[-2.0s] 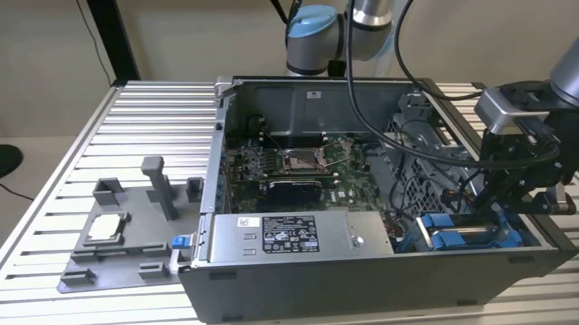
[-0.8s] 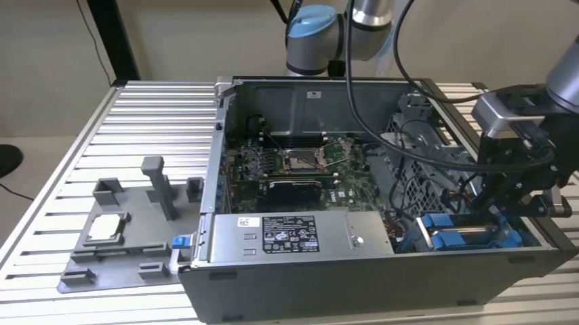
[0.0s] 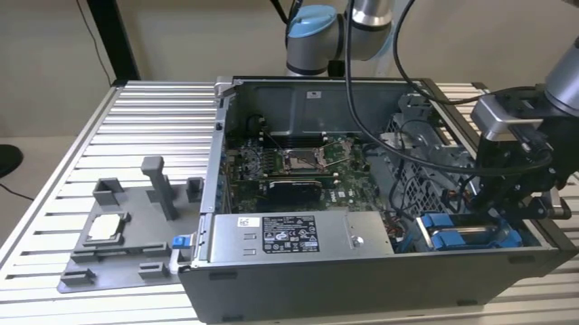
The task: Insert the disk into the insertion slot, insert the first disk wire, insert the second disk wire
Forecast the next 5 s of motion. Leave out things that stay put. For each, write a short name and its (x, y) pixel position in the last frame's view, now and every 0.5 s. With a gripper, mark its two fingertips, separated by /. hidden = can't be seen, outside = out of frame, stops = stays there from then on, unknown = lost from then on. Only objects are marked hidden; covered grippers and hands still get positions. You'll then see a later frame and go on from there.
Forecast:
gripper: (477, 213)/(477, 213) (473, 175)/(508, 228) (482, 164)/(519, 218) (486, 157)/(525, 212) (486, 157)/(525, 211) (487, 157)/(525, 211) (490, 157)/(529, 211) (496, 157)/(535, 211) stops

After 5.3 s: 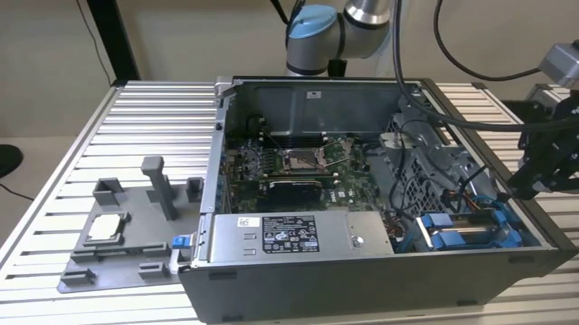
gripper: (506, 159)/(543, 211) (510, 160)/(547, 211) (505, 161)/(542, 213) (505, 162)/(541, 213) (505, 162)/(541, 213) (514, 192)/(514, 192) (505, 162)/(541, 213) (501, 164)/(537, 215) stops

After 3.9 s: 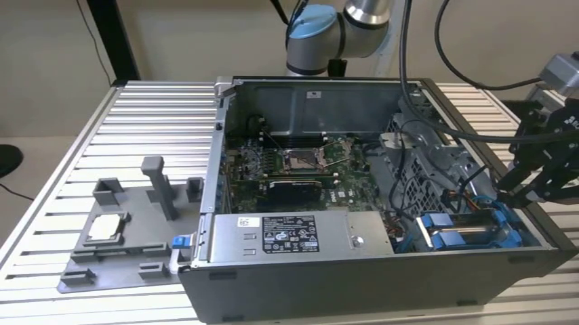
gripper: (498, 166)/(532, 217) (497, 166)/(532, 217) (498, 165)/(532, 217) (498, 165)/(534, 216) (498, 165)/(534, 216) (498, 165)/(534, 216) (498, 165)/(534, 216) (498, 165)/(534, 216) (507, 195)/(507, 195) (500, 194)/(500, 194) (491, 191)/(491, 191)

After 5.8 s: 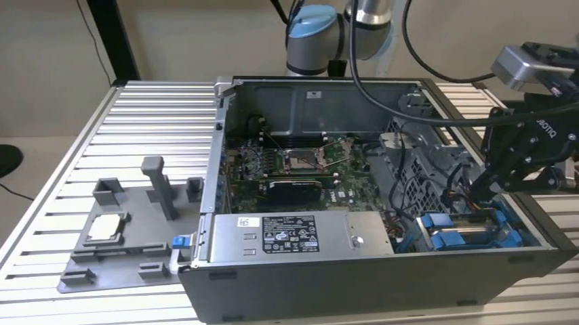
gripper: (478, 193)/(478, 193) (474, 197)/(474, 197) (470, 199)/(470, 199) (474, 200)/(474, 200) (477, 201)/(477, 201) (476, 201)/(476, 201) (476, 201)/(476, 201) (475, 202)/(475, 202) (474, 203)/(474, 203) stops

